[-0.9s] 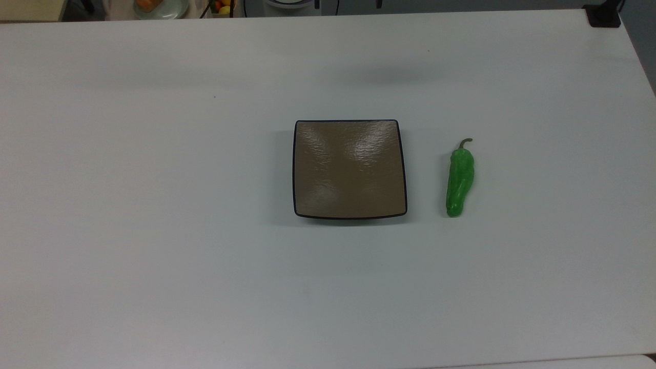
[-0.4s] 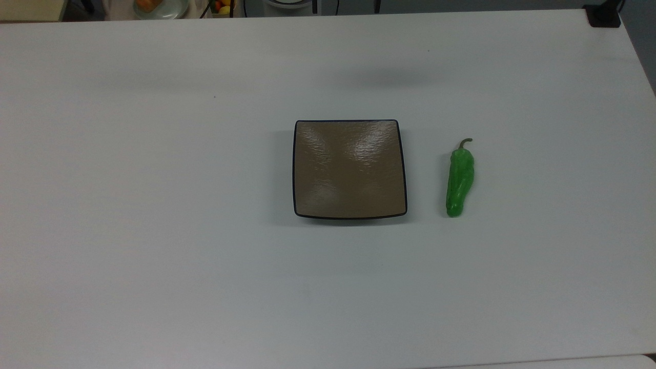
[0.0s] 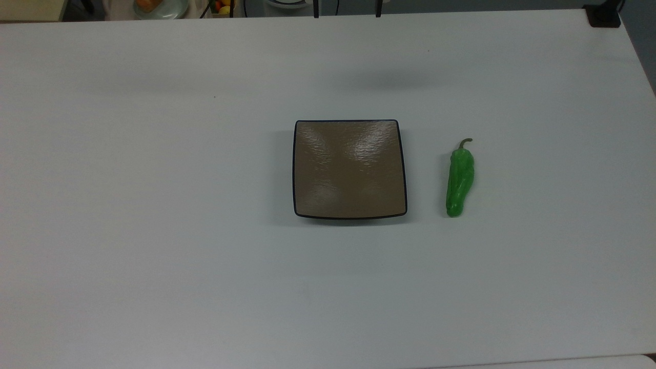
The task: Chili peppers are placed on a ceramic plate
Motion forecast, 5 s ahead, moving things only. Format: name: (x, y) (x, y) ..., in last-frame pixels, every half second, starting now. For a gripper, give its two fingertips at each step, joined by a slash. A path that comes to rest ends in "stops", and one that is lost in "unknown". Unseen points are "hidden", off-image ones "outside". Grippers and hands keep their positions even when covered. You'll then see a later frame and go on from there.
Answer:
green chili pepper: (460, 179) (460, 179) (460, 179) (460, 179) (460, 179) (460, 179) (460, 179) (458, 181) (466, 177) (455, 129) (396, 90)
gripper: (318, 15)/(374, 14) (328, 16)/(385, 14) (377, 37)/(433, 36) (423, 99)/(476, 99) (438, 132)/(487, 131) (442, 153)/(488, 151) (438, 164)/(479, 162) (448, 169)/(469, 168) (455, 166)/(477, 164) (446, 122)/(471, 121) (390, 66)/(417, 64)

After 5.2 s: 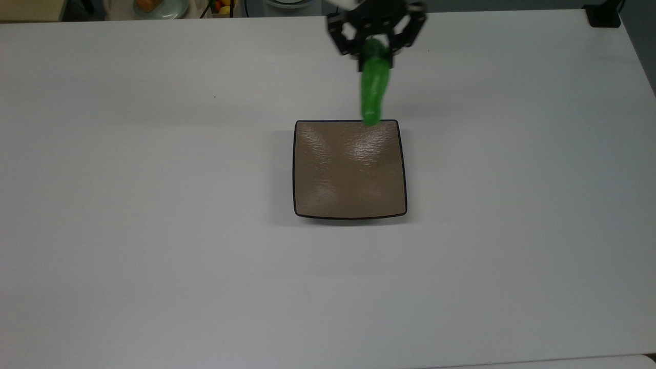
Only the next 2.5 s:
green chili pepper: (375, 78) (343, 119) (341, 161) (344, 171) stops
gripper: (361, 68)/(387, 65) (331, 107)/(355, 104) (330, 147)/(353, 145) (320, 149)/(367, 145) (313, 106)/(366, 103) (265, 11)/(322, 12)

